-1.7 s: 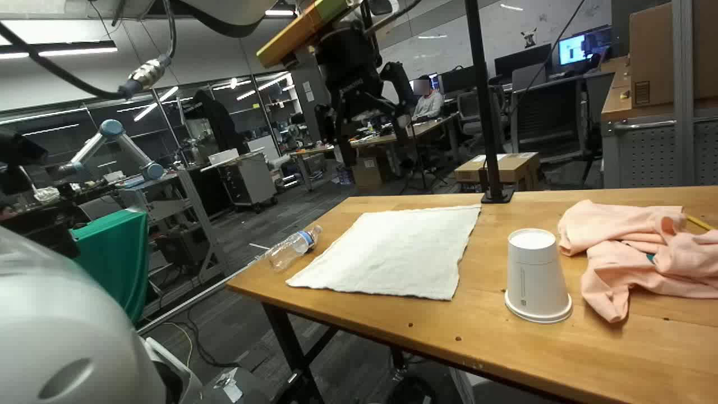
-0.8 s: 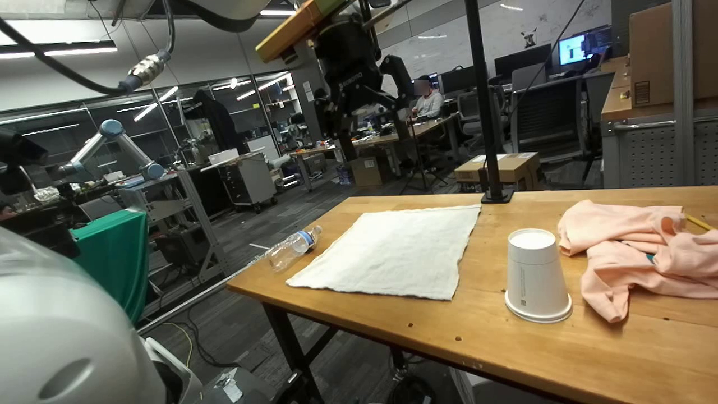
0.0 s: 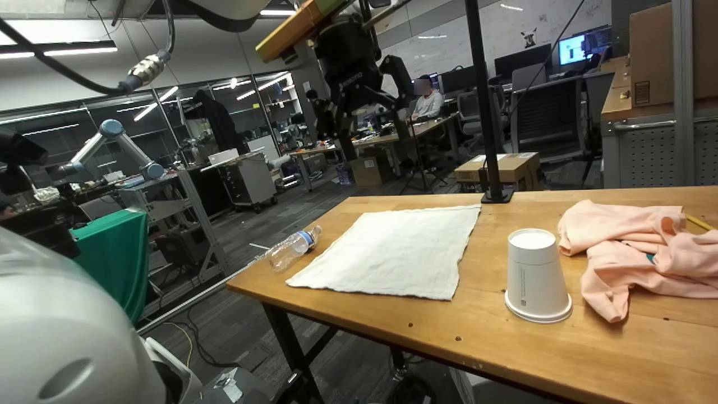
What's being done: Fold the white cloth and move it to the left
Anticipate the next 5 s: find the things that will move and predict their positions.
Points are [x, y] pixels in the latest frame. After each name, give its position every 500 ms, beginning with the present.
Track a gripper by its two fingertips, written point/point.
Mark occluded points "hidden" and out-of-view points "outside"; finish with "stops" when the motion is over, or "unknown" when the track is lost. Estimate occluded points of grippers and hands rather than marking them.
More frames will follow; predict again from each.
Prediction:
gripper: [407, 138]/[357, 159] [407, 138]/[357, 159] [407, 138]/[357, 159] [407, 138]/[357, 159] [407, 138]/[357, 159] [407, 138]/[357, 159] [407, 138]/[357, 159] [405, 142]/[356, 162] [389, 159]/[350, 170] [405, 175]/[367, 185] [431, 205]/[390, 215]

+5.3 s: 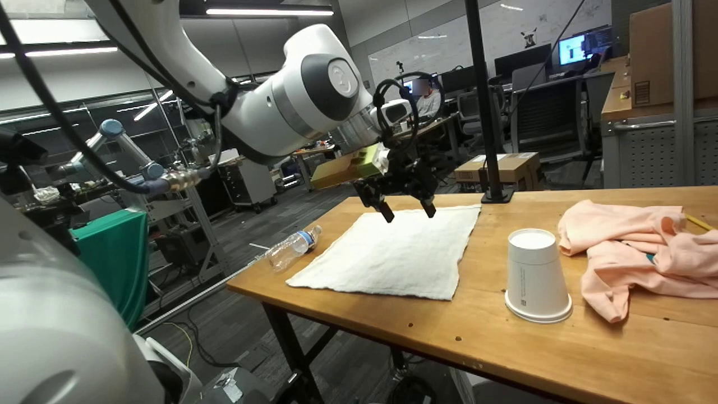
white cloth: [395, 251] [395, 251] [395, 251] [395, 251] [395, 251] [396, 252] [399, 252] [398, 251] [396, 241] [393, 231] [385, 224]
gripper: [431, 214]/[393, 220] [446, 232]/[408, 231] [450, 251]/[412, 246] [442, 287]/[405, 276] [442, 297]/[405, 286] [438, 298]/[413, 289] [430, 295]/[426, 293] [428, 289]/[424, 288] [411, 234]/[408, 235] [398, 202]/[395, 203] [377, 194]/[374, 195]

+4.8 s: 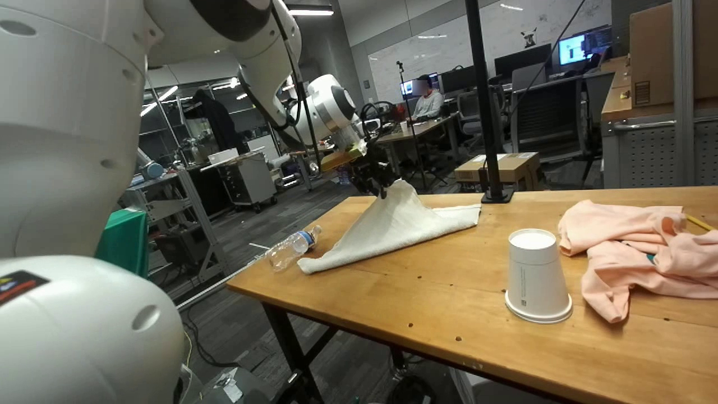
white cloth: [389, 227] [379, 220] [378, 224] [378, 227] [378, 227] [378, 227] [378, 227] [378, 227] [375, 228] [372, 228] [367, 229]
gripper: [386, 199]/[383, 199] [363, 188]/[360, 189] [358, 181]/[346, 185] [382, 165]/[362, 173] [415, 158]/[393, 165] [442, 167]/[419, 173] [468, 188]/[443, 192] [471, 209]/[445, 210] [450, 214]/[440, 214] [435, 201]/[433, 201] [405, 187]/[404, 188]

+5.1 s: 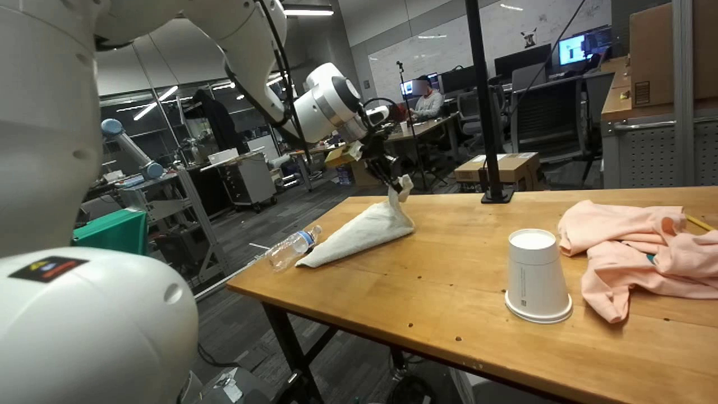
white cloth: [367, 229] [355, 235] [348, 234] [343, 232] [343, 230] [337, 230] [323, 233] [320, 234] [323, 236] [324, 240] [325, 244]
gripper: [400, 190]/[399, 190] [366, 209]/[365, 209] [343, 196]/[342, 197] [332, 181]/[331, 182] [337, 179]/[336, 181] [327, 177]/[326, 179] [290, 188]/[289, 189] [296, 187]/[295, 188] [316, 197]/[315, 198] [327, 204]/[326, 204] [336, 223]/[333, 222]

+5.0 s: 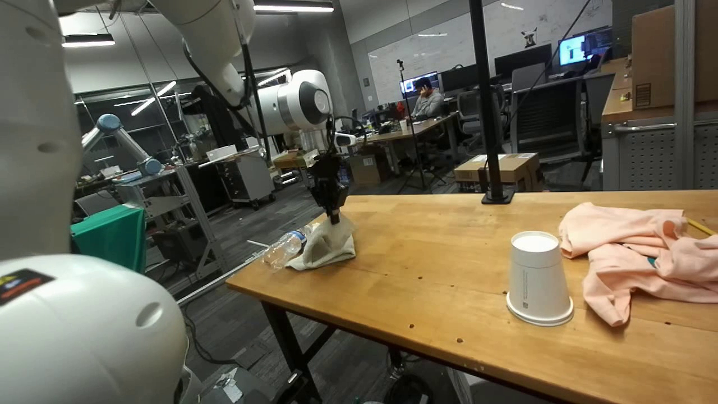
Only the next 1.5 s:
gripper: [336, 223]/[333, 222] [346, 227]/[332, 225] [354, 201]/[333, 198] [357, 189]/[336, 185]

